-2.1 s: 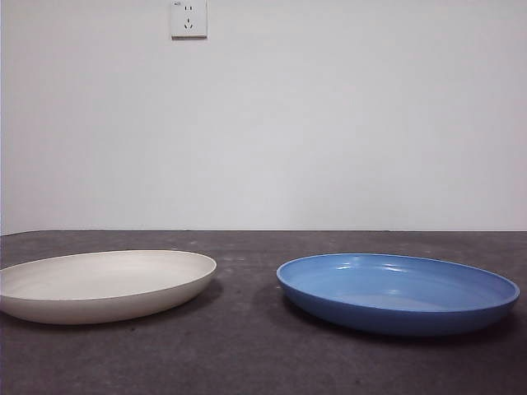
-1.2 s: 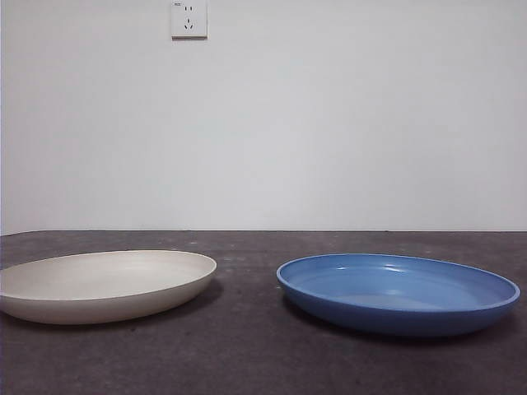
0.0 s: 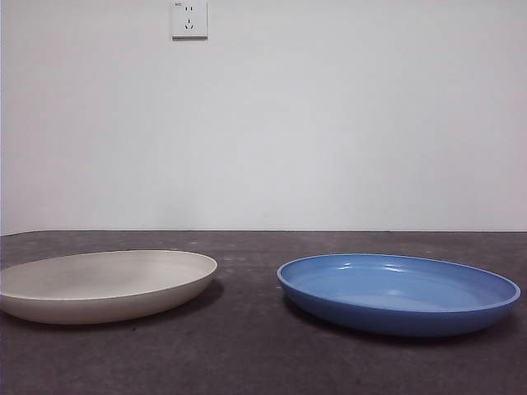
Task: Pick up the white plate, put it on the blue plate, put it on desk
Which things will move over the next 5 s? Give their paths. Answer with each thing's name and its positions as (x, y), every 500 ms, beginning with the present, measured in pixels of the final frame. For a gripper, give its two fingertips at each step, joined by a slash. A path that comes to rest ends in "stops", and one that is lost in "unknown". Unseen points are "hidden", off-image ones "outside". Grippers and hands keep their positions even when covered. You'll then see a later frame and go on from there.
white plate: (105, 286) (105, 286) (105, 286) (105, 286) (105, 286) (105, 286) (105, 286) (105, 286) (108, 286) (132, 260) (172, 218)
left gripper: outside (28, 18)/(89, 0) (11, 41)/(78, 1) (0, 112)/(69, 74) (0, 210)/(75, 178) (0, 256)/(77, 229) (0, 273)/(76, 248) (4, 274)/(65, 259) (15, 278)/(38, 275) (41, 257)/(50, 255) (77, 212)/(89, 211)
right gripper: outside (449, 0)/(511, 20) (447, 0)/(508, 19) (440, 0)/(500, 13) (441, 0)/(501, 14) (441, 0)/(501, 15) (441, 0)/(501, 16) (441, 0)/(501, 16) (441, 0)/(501, 16) outside outside

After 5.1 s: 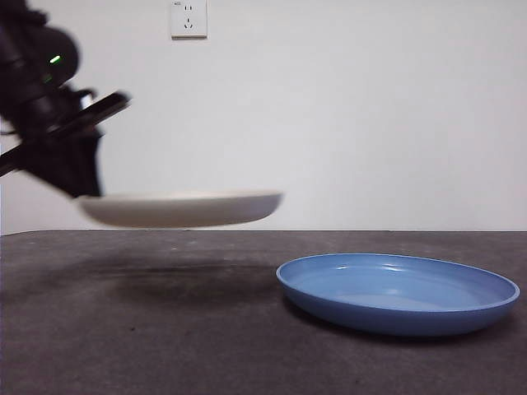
white plate: (180, 209) (288, 168) (363, 207) (396, 249) (397, 271) (394, 278) stops
left gripper: (85, 203)/(97, 202) (190, 173)/(201, 168) (254, 207)/(265, 202) (281, 238)/(293, 237) (282, 252)/(300, 252) (279, 256)/(322, 241) (264, 218)/(331, 185) (236, 121)/(307, 78) outside outside outside

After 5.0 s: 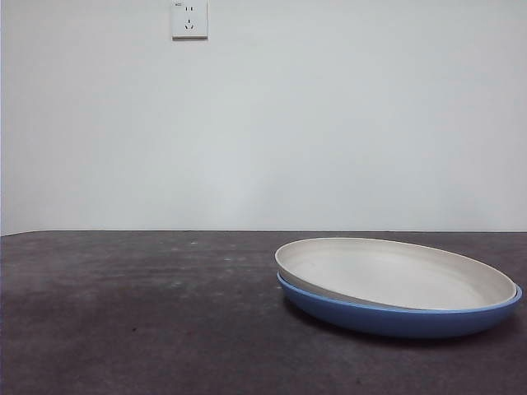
white plate: (394, 278) (394, 278) (394, 278) (394, 278) (394, 278) (392, 278) (383, 273) (367, 240) (295, 204) (252, 224) (240, 273)
blue plate: (399, 296) (399, 296) (399, 296) (399, 296) (399, 296) (397, 296) (387, 290) (373, 256) (300, 219) (257, 239) (244, 287)
right gripper: outside (461, 98)/(525, 138) (439, 160)/(515, 198) (424, 216)/(499, 258) (426, 245)/(494, 274) (437, 269)/(489, 280) (463, 279)/(480, 278) (448, 239)/(467, 238) (382, 208)/(402, 206) (345, 230)/(364, 229) (336, 278)/(353, 277)

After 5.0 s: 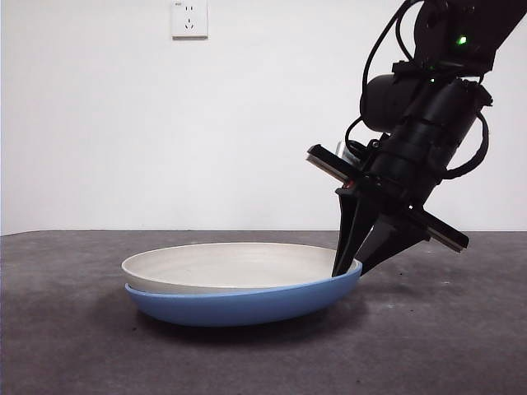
blue plate: (244, 289) (246, 297) stops
right gripper: (336, 280)/(352, 279) (335, 284)/(361, 286) (327, 239)/(384, 268) (353, 104)/(437, 150) outside outside outside outside outside outside outside

